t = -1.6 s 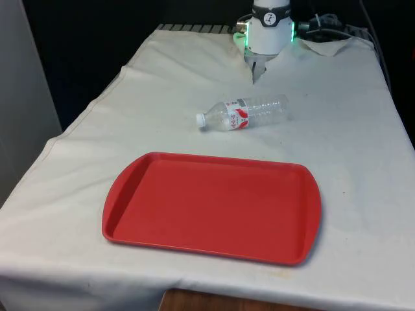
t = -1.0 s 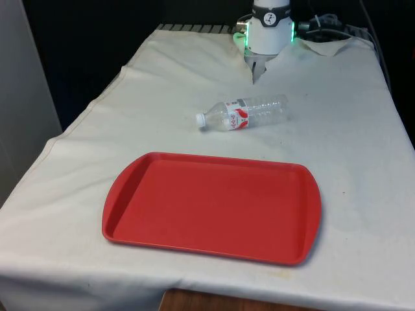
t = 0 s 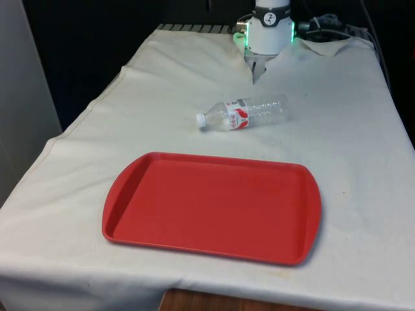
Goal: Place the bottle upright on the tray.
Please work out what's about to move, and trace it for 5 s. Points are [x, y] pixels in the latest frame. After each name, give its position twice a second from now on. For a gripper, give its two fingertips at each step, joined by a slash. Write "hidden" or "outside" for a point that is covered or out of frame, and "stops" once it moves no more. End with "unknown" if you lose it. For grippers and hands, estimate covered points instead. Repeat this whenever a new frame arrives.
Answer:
black two-finger gripper: [208, 10]/[254, 13] [213, 15]/[258, 17] [218, 20]/[262, 21] [222, 25]/[266, 25] [222, 39]/[265, 39] [221, 49]/[263, 50] [222, 56]/[262, 58] [224, 59]/[263, 62] [224, 62]/[263, 65] [223, 73]/[262, 77] [224, 75]/[261, 81]

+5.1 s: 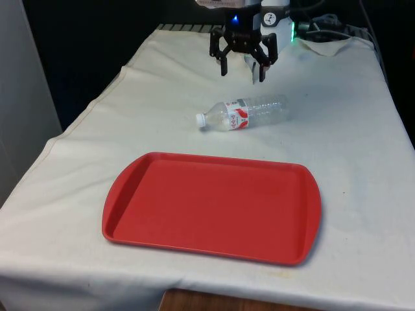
black two-finger gripper: [224, 75]/[261, 81] [225, 75]/[260, 83] [225, 76]/[259, 85] [226, 80]/[258, 90] [226, 86]/[256, 97] [225, 90]/[253, 102] [222, 93]/[248, 106] [218, 95]/[243, 107] [218, 97]/[241, 108] [220, 97]/[241, 108] [222, 97]/[241, 109]

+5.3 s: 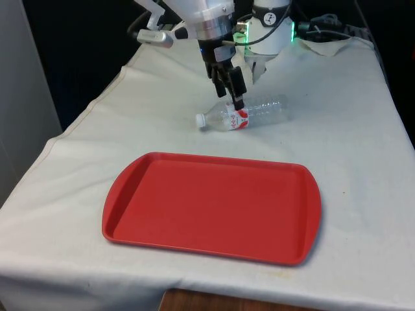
black two-finger gripper: [222, 96]/[239, 109] [223, 99]/[238, 113] [223, 100]/[237, 115] [224, 102]/[236, 117] [225, 105]/[232, 120] [225, 108]/[230, 123] [224, 110]/[227, 125] [226, 111]/[229, 126] [229, 112]/[231, 127] [230, 114]/[235, 128] [231, 116]/[235, 128]

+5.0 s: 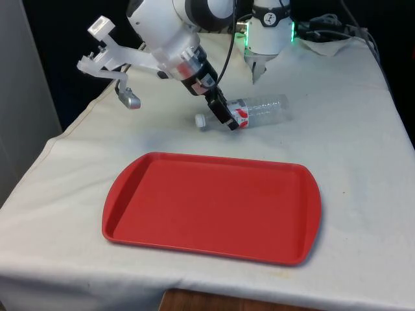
clear plastic bottle: [245, 113] [245, 109] [244, 105] [244, 97] [245, 85] [247, 71] [248, 57] [248, 41] [249, 25] [251, 14] [256, 10]
black two-finger gripper: [231, 116]/[235, 128] [231, 113]/[234, 122] [230, 110]/[232, 116] [231, 102]/[232, 107] [232, 91]/[233, 95] [232, 77]/[233, 81] [232, 62]/[234, 66] [233, 47]/[234, 51] [233, 32]/[234, 35] [236, 20]/[237, 22] [241, 15]/[242, 18]

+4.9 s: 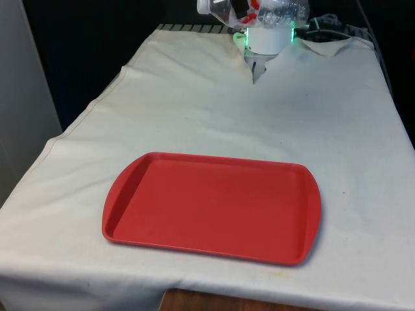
clear plastic bottle: [256, 8] [257, 14] [254, 23] [248, 32] [242, 41] [235, 51] [233, 52] [230, 54] [230, 55] [231, 57] [229, 64]
black two-finger gripper: [241, 14]/[242, 17] [242, 19]/[243, 21] [239, 26]/[239, 29] [232, 34]/[232, 37] [225, 42]/[225, 45] [219, 50]/[218, 53] [216, 51]/[216, 54] [214, 51]/[213, 54] [215, 52]/[214, 56] [215, 54]/[215, 58] [212, 61]/[210, 64]

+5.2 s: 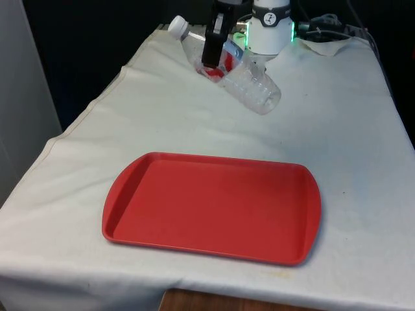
clear plastic bottle: [228, 67] [225, 75] [218, 84] [210, 91] [201, 94] [193, 97] [191, 100] [189, 105] [196, 117] [201, 127] [201, 135]
black two-finger gripper: [210, 64]/[209, 67] [207, 71]/[206, 74] [201, 79]/[199, 83] [193, 85]/[191, 88] [186, 86]/[184, 90] [179, 88]/[177, 91] [178, 91]/[176, 94] [178, 95]/[176, 98] [186, 106]/[184, 109] [191, 116]/[189, 120] [193, 124]/[191, 128]

